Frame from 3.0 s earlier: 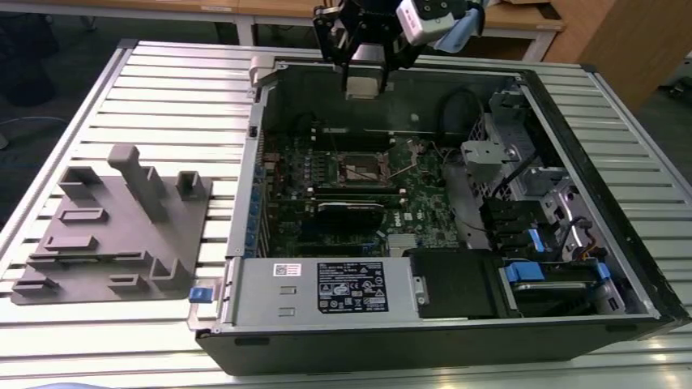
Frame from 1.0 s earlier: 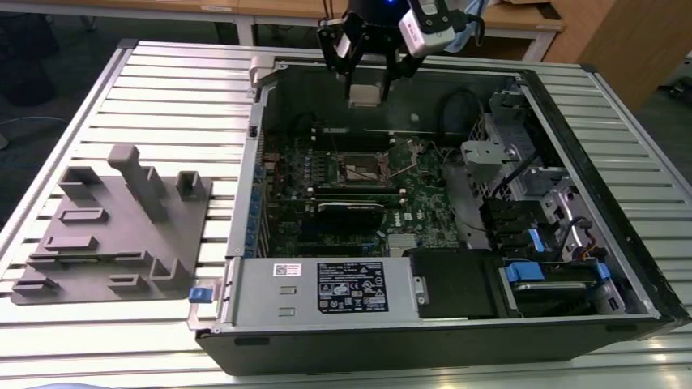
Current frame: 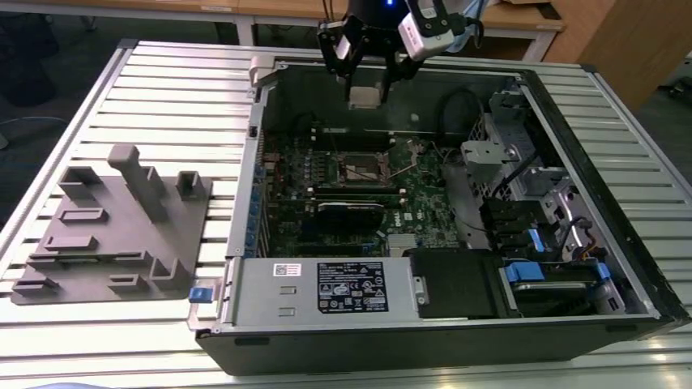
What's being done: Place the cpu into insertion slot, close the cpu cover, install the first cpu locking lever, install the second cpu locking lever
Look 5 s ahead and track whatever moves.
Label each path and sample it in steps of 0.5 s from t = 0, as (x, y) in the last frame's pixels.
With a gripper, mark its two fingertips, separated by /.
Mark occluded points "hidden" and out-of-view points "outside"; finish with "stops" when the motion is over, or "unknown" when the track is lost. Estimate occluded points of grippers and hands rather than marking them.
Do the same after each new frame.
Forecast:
silver CPU chip: (364, 97) (364, 100) (363, 102) (363, 102) (363, 105) (363, 106) (363, 107) (363, 108) stops
gripper: (381, 98)/(350, 95) (380, 101)/(349, 99) (380, 102)/(349, 100) (380, 102)/(349, 100) (380, 105)/(349, 103) (379, 106)/(349, 104) (379, 107)/(349, 105) (379, 109)/(348, 107) stops

